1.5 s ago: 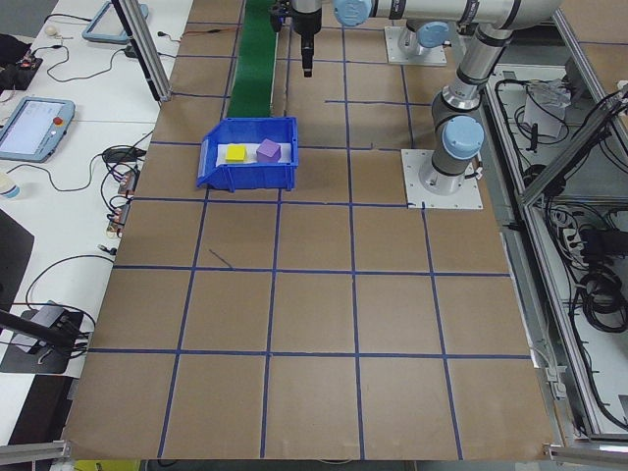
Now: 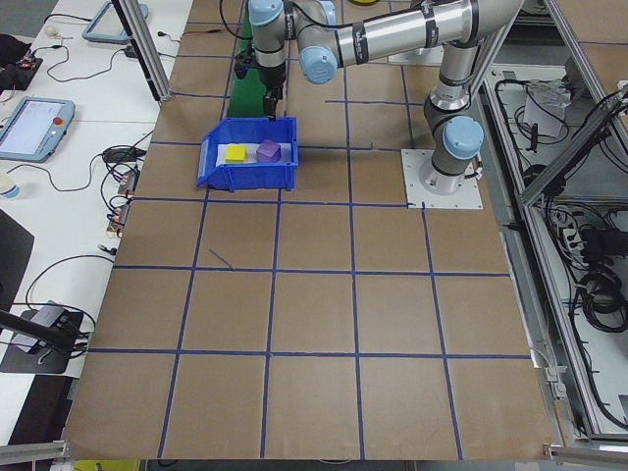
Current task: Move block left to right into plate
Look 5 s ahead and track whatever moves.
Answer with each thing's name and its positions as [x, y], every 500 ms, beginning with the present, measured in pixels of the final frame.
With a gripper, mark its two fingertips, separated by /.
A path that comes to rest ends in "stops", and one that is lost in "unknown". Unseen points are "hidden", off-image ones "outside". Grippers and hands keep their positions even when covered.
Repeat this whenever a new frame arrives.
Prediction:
purple block: [269, 151] [269, 151] [269, 151] [266, 148] [261, 140] [255, 128] [253, 100] [247, 90] [243, 95] stops
black gripper: [269, 119]/[275, 112] [267, 134]/[274, 126] [264, 150]/[273, 141] [262, 154]/[271, 145] [259, 147]/[267, 137] [257, 135]/[264, 125] [256, 107]/[262, 97] [252, 99]/[257, 88] [247, 104]/[253, 93] [247, 105]/[253, 94] [245, 114]/[251, 103]

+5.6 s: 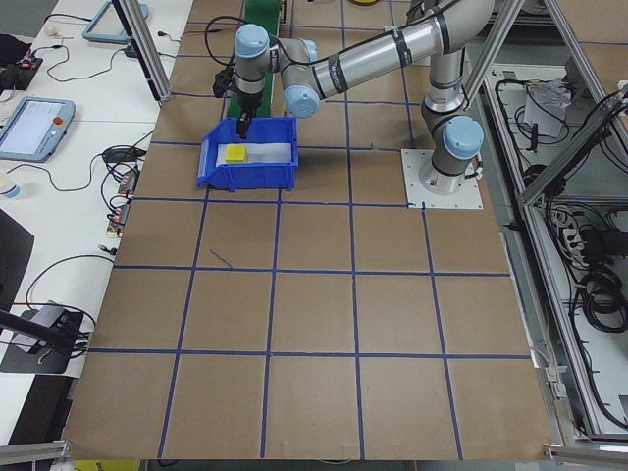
purple block: hidden hidden [247, 75] hidden hidden hidden hidden hidden hidden [253, 38] [254, 35]
yellow block: [235, 154] [235, 154] [236, 149] [238, 131] [240, 113] [242, 100] [246, 101] [250, 103] [252, 100] [253, 94] [254, 88]
black gripper: [241, 136]/[243, 128] [236, 151]/[239, 140] [233, 156]/[236, 144] [236, 138]/[238, 127] [238, 121]/[241, 110] [241, 108]/[243, 97] [245, 110]/[247, 98] [248, 112]/[250, 100] [262, 105]/[263, 95] [280, 94]/[281, 87] [291, 90]/[291, 84]

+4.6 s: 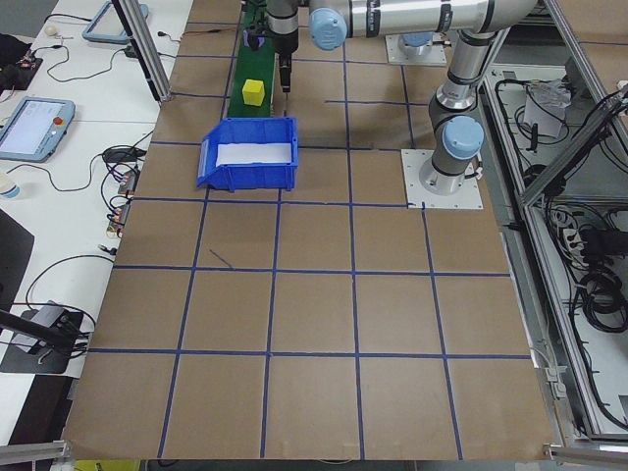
purple block: [253, 38] [254, 34] [254, 29] [255, 24] [259, 16] [262, 8] [266, 1] hidden hidden hidden hidden
yellow block: [253, 92] [254, 86] [254, 80] [255, 74] [256, 69] [256, 64] [257, 58] [258, 54] [258, 50] [259, 45] [260, 39]
black gripper: [286, 91]/[286, 84] [293, 90]/[293, 83] [301, 88]/[301, 82] [309, 86]/[309, 82] stops

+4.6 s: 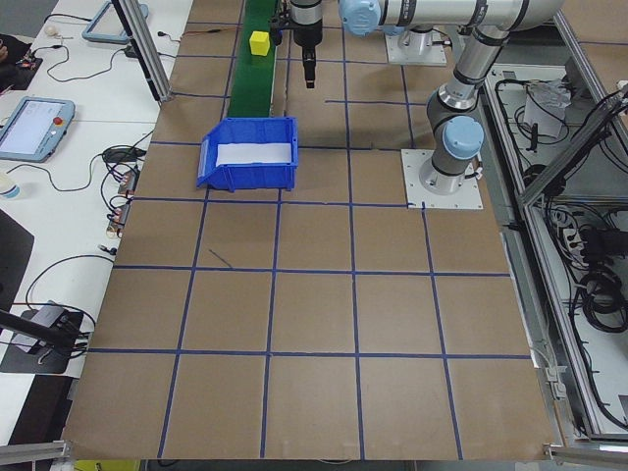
yellow block: [259, 43] [260, 38] [260, 33] [261, 28] [262, 23] [263, 18] [264, 13] [267, 8] [270, 3] [272, 0] hidden

